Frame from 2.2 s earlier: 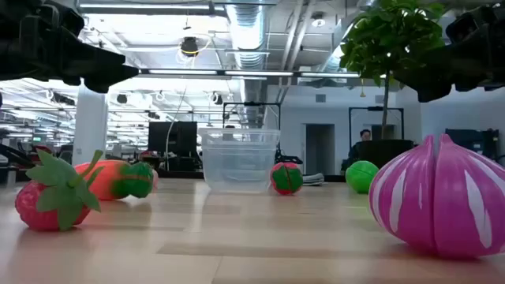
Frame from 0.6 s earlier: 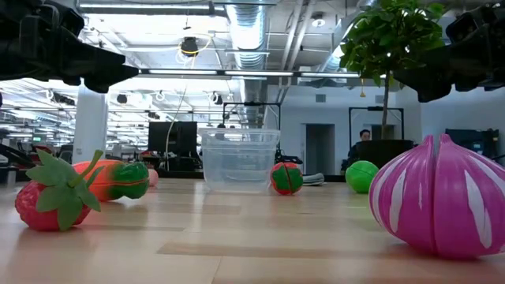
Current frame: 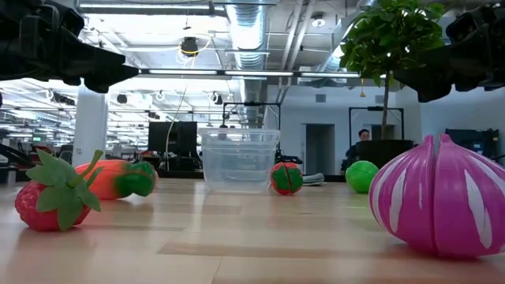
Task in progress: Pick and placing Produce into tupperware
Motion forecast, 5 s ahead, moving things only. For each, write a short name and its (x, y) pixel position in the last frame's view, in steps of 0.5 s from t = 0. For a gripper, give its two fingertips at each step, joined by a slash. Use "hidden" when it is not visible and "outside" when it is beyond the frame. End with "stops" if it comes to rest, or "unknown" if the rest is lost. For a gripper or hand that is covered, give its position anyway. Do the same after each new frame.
robot's left gripper: (138, 73)/(125, 64) (138, 73)/(125, 64) (138, 72)/(125, 63) (137, 75)/(125, 59) (139, 78)/(133, 64) (137, 77)/(139, 75) (138, 85)/(140, 79) (140, 142)/(136, 148) (146, 159)/(141, 160) (154, 172)/(147, 173) (157, 184)/(151, 188)
robot's right gripper: (419, 58)/(394, 76) (419, 58)/(394, 76) (419, 58)/(394, 76) (418, 63)/(394, 71) (418, 25)/(394, 57) (391, 61)/(388, 80) (397, 65)/(387, 86) (399, 84)/(385, 103) (389, 86)/(376, 104) (385, 98)/(372, 114) (386, 110)/(374, 126)

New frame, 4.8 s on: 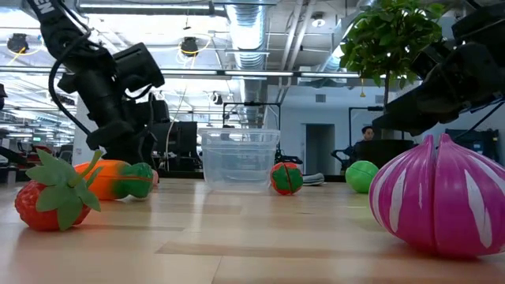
small pink toy fruit: (148, 177) (148, 177) (148, 177) (151, 175) (160, 156) (190, 119) (226, 101) (244, 127) (252, 165) (257, 179) (257, 180)
robot's left gripper: (158, 184)/(150, 187) (155, 185)/(150, 188) (155, 185)/(150, 187) (160, 181)/(156, 183) (168, 167)/(165, 168) (198, 123)/(194, 122) (238, 106)/(234, 104) (254, 123)/(251, 121) (259, 120)/(254, 116) (226, 95)/(215, 88) (163, 80)/(149, 69)
robot's right gripper: (386, 108)/(373, 124) (386, 110)/(374, 126) (385, 107)/(373, 123) (385, 107)/(373, 123) (385, 107)/(373, 123) (385, 107)/(373, 123) (385, 106)/(372, 121) (384, 103)/(371, 119) (384, 103)/(371, 119) (385, 103)/(370, 115) (371, 132)/(361, 134)

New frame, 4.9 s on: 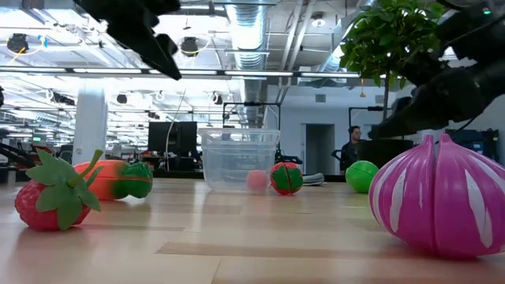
green toy vegetable: (363, 177) (363, 177) (363, 177) (363, 177) (364, 177) (365, 177) (359, 173) (353, 169) (335, 147) (308, 113) (283, 81)
robot's left gripper: (178, 77)/(165, 66) (139, 99)/(125, 90) (132, 100)/(119, 91) stops
robot's right gripper: (378, 131)/(368, 135) (364, 148)/(356, 147) (372, 168)/(361, 164) (365, 180)/(353, 176) (366, 187)/(354, 183) (369, 186)/(359, 183) (365, 185)/(358, 182) (357, 180)/(351, 178) (334, 161)/(330, 161) (298, 113)/(295, 116) (280, 81)/(278, 85)

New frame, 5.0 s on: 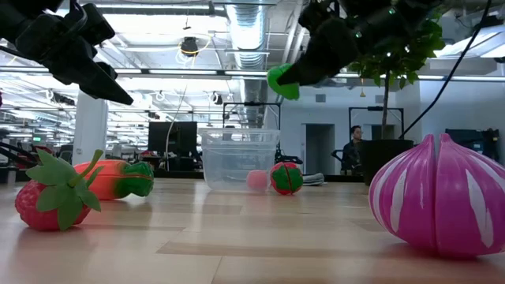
green toy vegetable: (283, 81) (262, 97) (247, 109) (243, 119) (239, 130) (237, 147) (234, 164) (233, 170) stops
robot's right gripper: (280, 81)/(278, 85) (261, 86)/(259, 91) (236, 115)/(236, 117) (239, 131)/(238, 132) (239, 127)/(236, 130) (239, 127)/(236, 130) (269, 105)/(260, 115) (305, 112)/(295, 126) (309, 144)/(306, 155) (309, 148)/(307, 160) (306, 144)/(304, 158)

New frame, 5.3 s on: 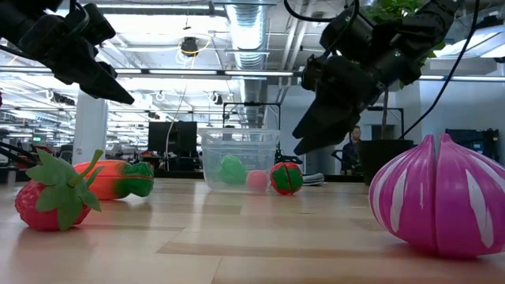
robot's right gripper: (296, 133)/(297, 151) (298, 139)/(300, 155) (294, 168)/(294, 179) (287, 162)/(287, 174) (285, 163)/(288, 173) (287, 173)/(291, 182) (279, 178)/(283, 186) (281, 180)/(285, 187) (284, 182)/(287, 188) (284, 183)/(287, 188) (287, 186)/(290, 190)

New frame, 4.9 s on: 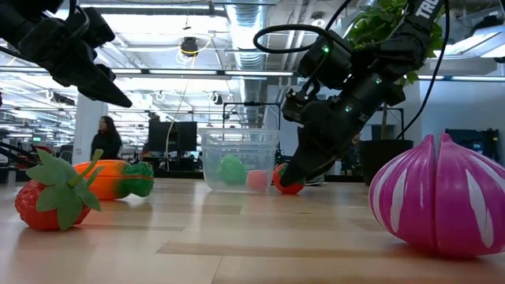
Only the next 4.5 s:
red toy fruit with green cap: (289, 178) (314, 174) (314, 168) (316, 169) (313, 151) (306, 119) (299, 88) (284, 81) (263, 92) (245, 108)
robot's right gripper: (286, 185)/(289, 189) (309, 177)/(309, 182) (313, 162)/(314, 167) (315, 164)/(315, 168) (321, 167)/(320, 171) (321, 145)/(319, 151) (307, 79)/(306, 89) (289, 57)/(289, 67) (265, 78)/(267, 87) (243, 108)/(247, 114)

